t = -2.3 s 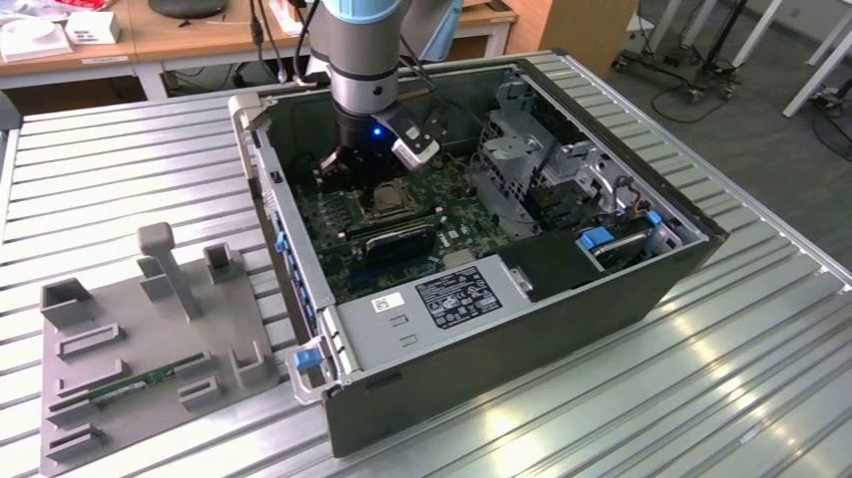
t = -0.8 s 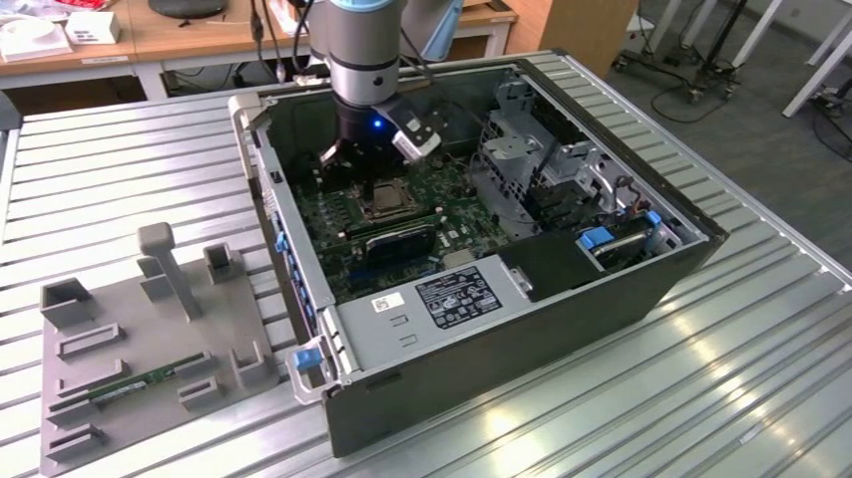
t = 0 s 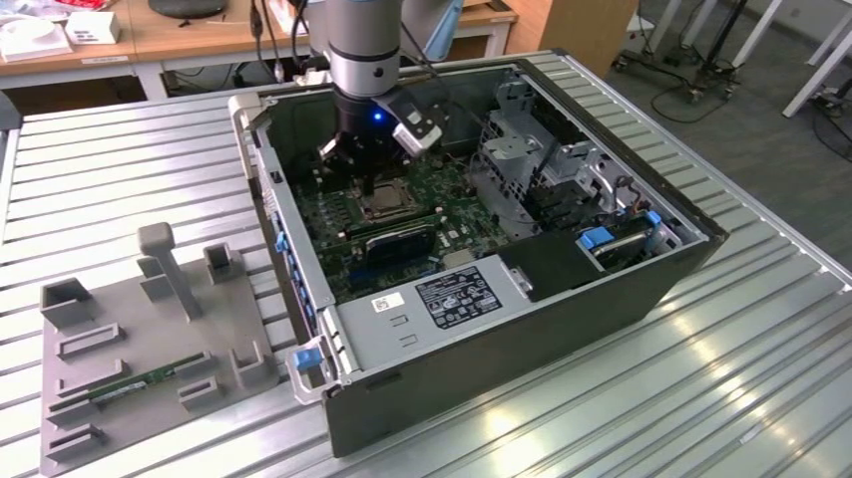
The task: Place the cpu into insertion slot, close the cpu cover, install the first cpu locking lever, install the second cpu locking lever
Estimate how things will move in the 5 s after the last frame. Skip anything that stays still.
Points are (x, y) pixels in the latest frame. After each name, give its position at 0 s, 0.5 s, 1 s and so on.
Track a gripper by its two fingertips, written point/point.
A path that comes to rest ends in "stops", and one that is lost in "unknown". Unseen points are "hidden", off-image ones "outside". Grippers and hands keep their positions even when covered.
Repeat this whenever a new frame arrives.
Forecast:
gripper: (369, 197)/(369, 197) (369, 194)/(369, 194) (369, 192)/(369, 193) (372, 192)/(372, 192) (380, 189)/(380, 189) stops

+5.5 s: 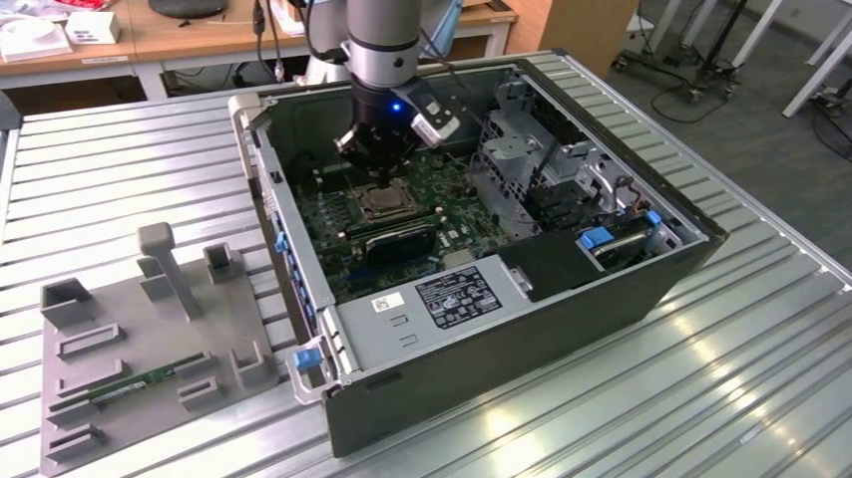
gripper: (383, 189)/(383, 189) (382, 189)/(382, 189) (382, 189)/(381, 189) (378, 190)/(378, 190) (373, 191)/(373, 191) (369, 193)/(369, 193) (368, 193)/(367, 193) stops

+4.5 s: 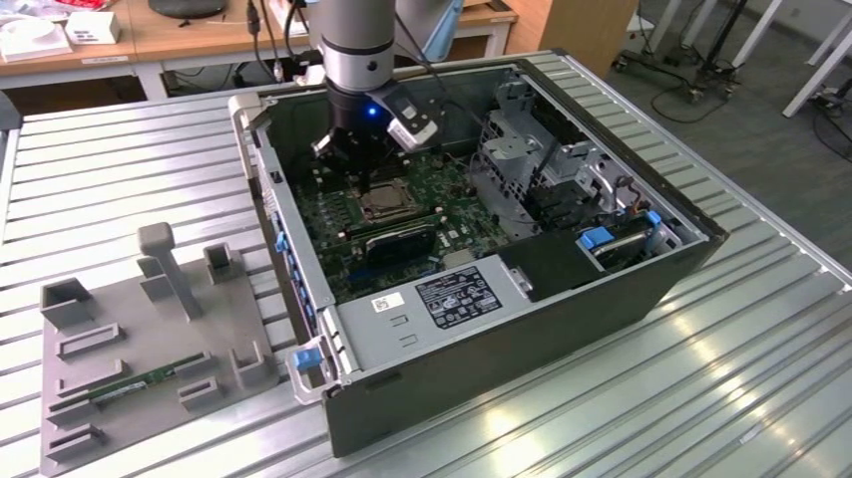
gripper: (365, 194)/(365, 194) (362, 195)/(362, 195) (359, 195)/(359, 196) (356, 196)/(356, 196) (354, 197)/(354, 197) stops

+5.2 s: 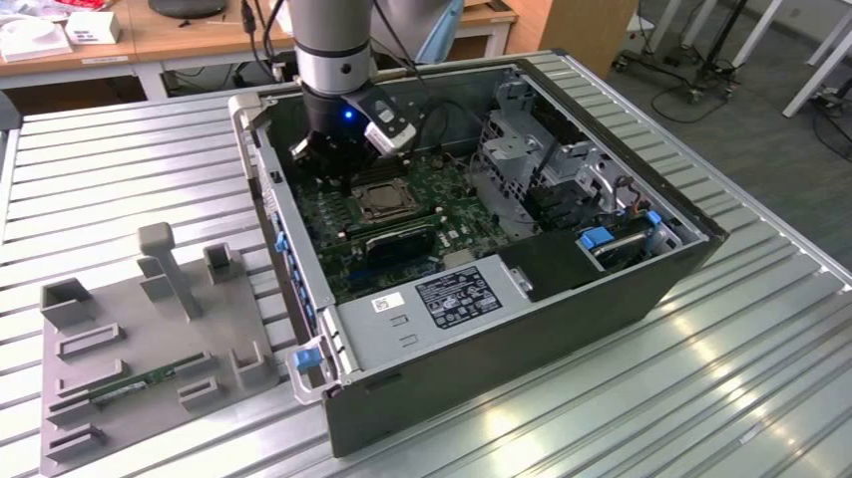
gripper: (347, 198)/(347, 198) (347, 196)/(347, 196) (347, 192)/(347, 192) (345, 187)/(345, 187) (343, 185)/(342, 185) (340, 183)/(340, 183) (338, 180)/(337, 180) (336, 176)/(335, 176) stops

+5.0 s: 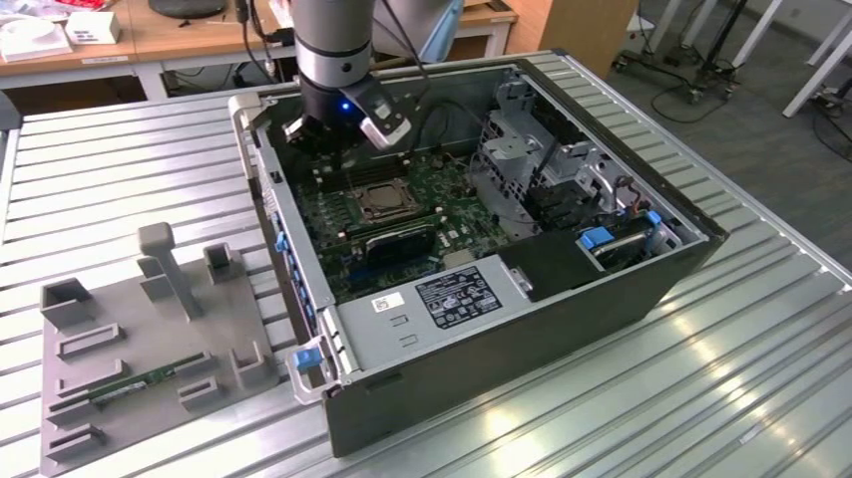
second metal cpu locking lever: (347, 175) (352, 174) (359, 172) (373, 171) stops
gripper: (337, 170)/(336, 170) (343, 168)/(342, 169) (351, 166)/(350, 166) (359, 164)/(359, 164) (365, 164)/(365, 164) (369, 165)/(368, 166) stops

